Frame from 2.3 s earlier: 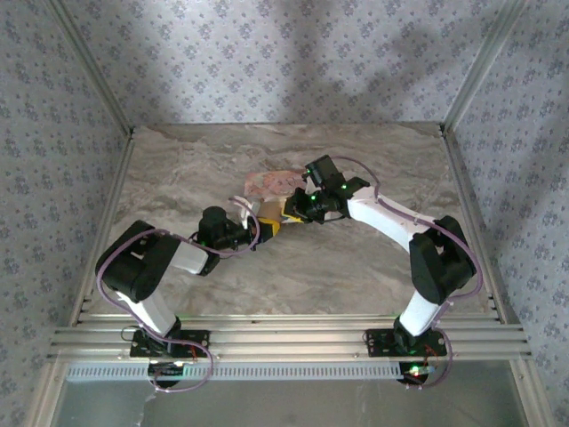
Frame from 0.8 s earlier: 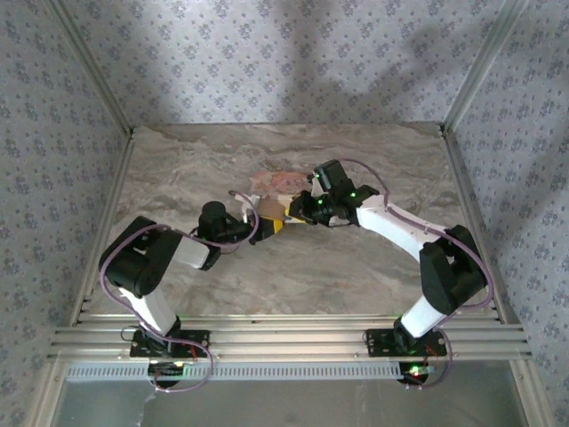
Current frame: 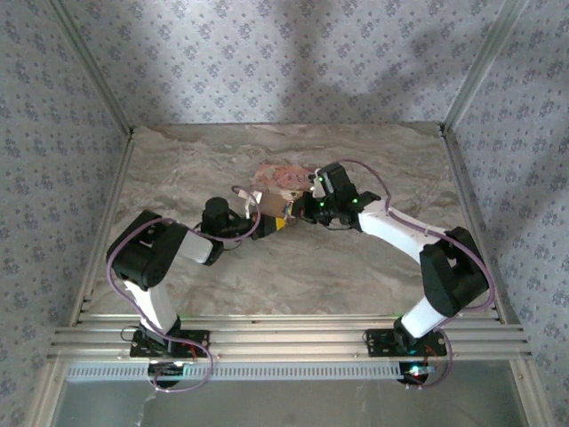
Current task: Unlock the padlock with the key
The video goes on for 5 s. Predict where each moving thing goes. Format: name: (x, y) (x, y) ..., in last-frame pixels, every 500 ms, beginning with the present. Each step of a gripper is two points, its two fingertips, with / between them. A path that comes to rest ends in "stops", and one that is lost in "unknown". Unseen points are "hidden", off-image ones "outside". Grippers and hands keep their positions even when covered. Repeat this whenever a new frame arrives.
pink illustrated book-shaped box: (296, 193) (299, 191) (303, 189) (306, 187) (308, 192) stops
small blue padlock: (290, 210) (292, 212) (294, 214) (296, 215) (297, 227) (295, 232) (295, 232) (294, 231) (293, 230) stops
small silver key: (285, 218) (287, 219) (288, 221) (290, 222) (293, 233) (291, 238) (291, 238) (290, 237) (289, 237) stops
robot's left gripper: (284, 221)/(284, 221) (286, 226)/(286, 226) (285, 226)/(285, 226) (288, 223)/(288, 223) (291, 234)/(291, 234) (290, 238)/(290, 238) (290, 238)/(291, 238) (290, 239)/(291, 239) (287, 238)/(287, 238) (270, 233)/(277, 234) (276, 241)/(281, 239)
robot's right gripper: (291, 213)/(291, 213) (294, 219)/(294, 219) (292, 233)/(292, 233) (299, 238)/(299, 238) (305, 227)/(319, 234) (297, 230)/(311, 239) (294, 221)/(307, 231) (291, 221)/(300, 228) (292, 224)/(296, 227) stops

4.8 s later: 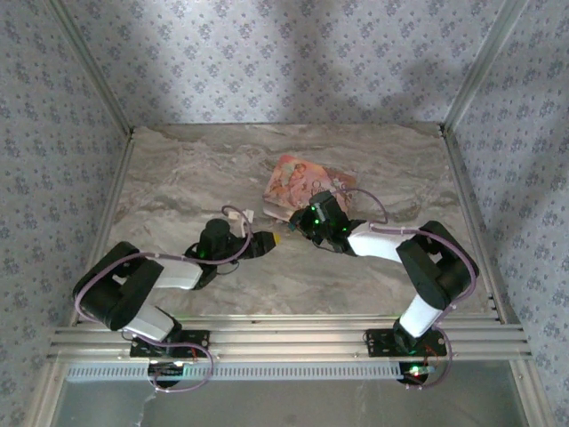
pink illustrated book-shaped box: (308, 193) (309, 193) (309, 194) (310, 195) (309, 197) (310, 200) (311, 201) (312, 201) (312, 201) stops
small blue padlock: (293, 225) (294, 228) (294, 230) (295, 230) (295, 234) (296, 238) (297, 238) (297, 238) (297, 238) (300, 240) (302, 241)
small silver key: (288, 232) (290, 234) (290, 235) (291, 236) (291, 239) (292, 244) (293, 244) (293, 244) (294, 245) (297, 246) (299, 247)
robot's left gripper: (273, 239)/(278, 238) (282, 237)/(286, 235) (286, 235)/(289, 234) (289, 235)/(289, 235) (290, 238)/(290, 238) (284, 238)/(289, 238) (288, 242)/(293, 242) (289, 245)/(293, 245) (293, 243)/(293, 243) (295, 248)/(295, 248) (298, 248)/(299, 248)
robot's right gripper: (293, 220)/(296, 223) (294, 222)/(297, 225) (295, 223)/(298, 226) (295, 224)/(298, 227) (294, 227)/(298, 230) (296, 232)/(300, 235) (297, 231)/(301, 234) (298, 231)/(301, 234) (298, 231)/(301, 234) (300, 234)/(303, 237) (303, 234)/(306, 237)

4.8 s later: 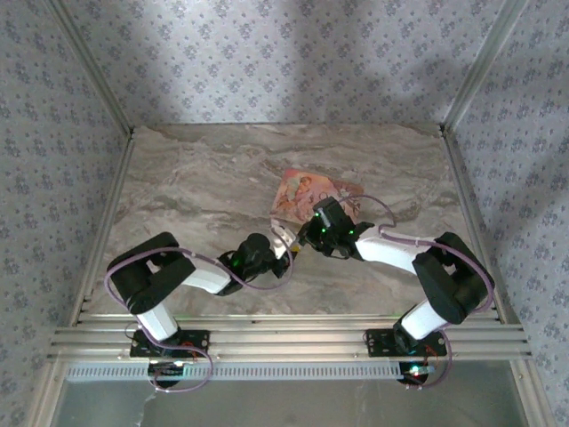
robot's left gripper: (297, 249)/(297, 249) (291, 247)/(299, 252) (296, 251)/(301, 251) (294, 246)/(298, 245) (298, 242)/(301, 242) (299, 243)/(300, 243) (300, 244)/(300, 244) (304, 248)/(304, 248) (301, 246)/(305, 252) (281, 249)/(287, 251) (295, 247)/(299, 247)

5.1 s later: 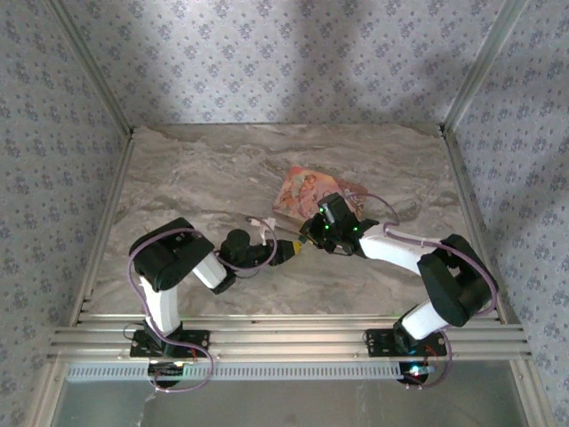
robot's right gripper: (303, 232)/(306, 235) (302, 232)/(306, 235) (302, 232)/(306, 235) (303, 232)/(306, 235) (301, 236)/(304, 239) (299, 237)/(307, 244) (293, 238)/(306, 249) (296, 238)/(307, 247) (296, 241)/(307, 249) (298, 244)/(305, 249) (304, 249)/(304, 249)

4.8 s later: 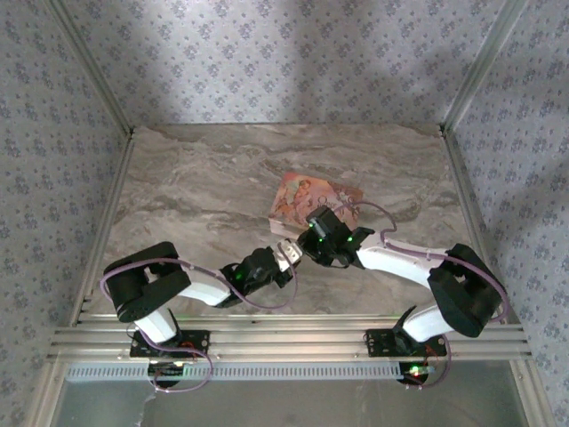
pink illustrated book-shaped box: (315, 207) (316, 209) (323, 208) (319, 204) (293, 202) (287, 203) (296, 201) (296, 196) (295, 193) (299, 188) (298, 182)
small silver key: hidden (305, 255) (315, 257) (317, 254) hidden hidden (298, 246) (292, 241) (286, 238) (288, 230) (284, 221)
robot's left gripper: (299, 254)/(299, 255) (300, 255)/(302, 257) (290, 247)/(298, 254) (279, 244)/(287, 250) (252, 243)/(261, 247) (238, 245)/(248, 248) (238, 247)/(249, 250) (242, 247)/(252, 250) (240, 244)/(251, 247) (236, 246)/(247, 250) (235, 248)/(247, 252)
robot's right gripper: (300, 245)/(306, 250) (306, 249)/(306, 249) (322, 248)/(322, 248) (313, 239)/(313, 239) (276, 239)/(276, 239) (273, 247)/(273, 247) (300, 239)/(300, 239) (295, 234)/(295, 234) (290, 230)/(290, 230) (297, 222)/(297, 222) (294, 212)/(294, 212)

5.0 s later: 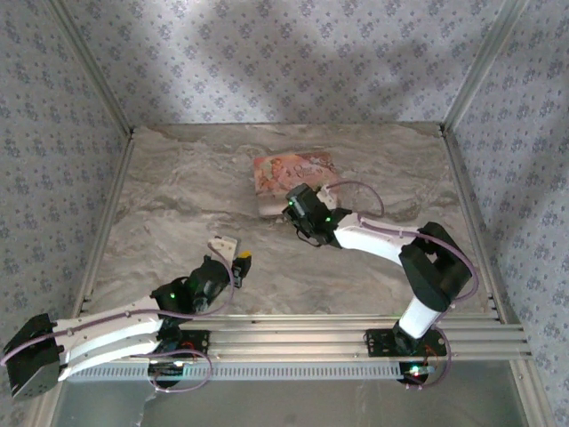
pink illustrated book-shaped box: (298, 182) (299, 195) (300, 194) (300, 192) (300, 188) (300, 188) (305, 190) stops
small silver key: (284, 221) (292, 237) (295, 236) (296, 232) (295, 226) (297, 225) (308, 227) (309, 228) hidden hidden hidden
robot's left gripper: (235, 248)/(247, 252) (235, 240)/(246, 244) (256, 199)/(266, 200) (258, 205)/(267, 204) (259, 204)/(268, 204) (259, 204)/(268, 203) (262, 206)/(271, 205) (253, 207)/(264, 206) (241, 198)/(256, 199) (199, 202)/(230, 201) (152, 228)/(186, 219)
robot's right gripper: (294, 211)/(294, 212) (298, 230)/(298, 230) (302, 230)/(302, 230) (302, 226)/(302, 226) (301, 219)/(301, 219) (304, 220)/(304, 221) (313, 217)/(313, 217) (318, 225)/(318, 225) (323, 221)/(323, 221) (289, 209)/(289, 209) (227, 216)/(227, 216)

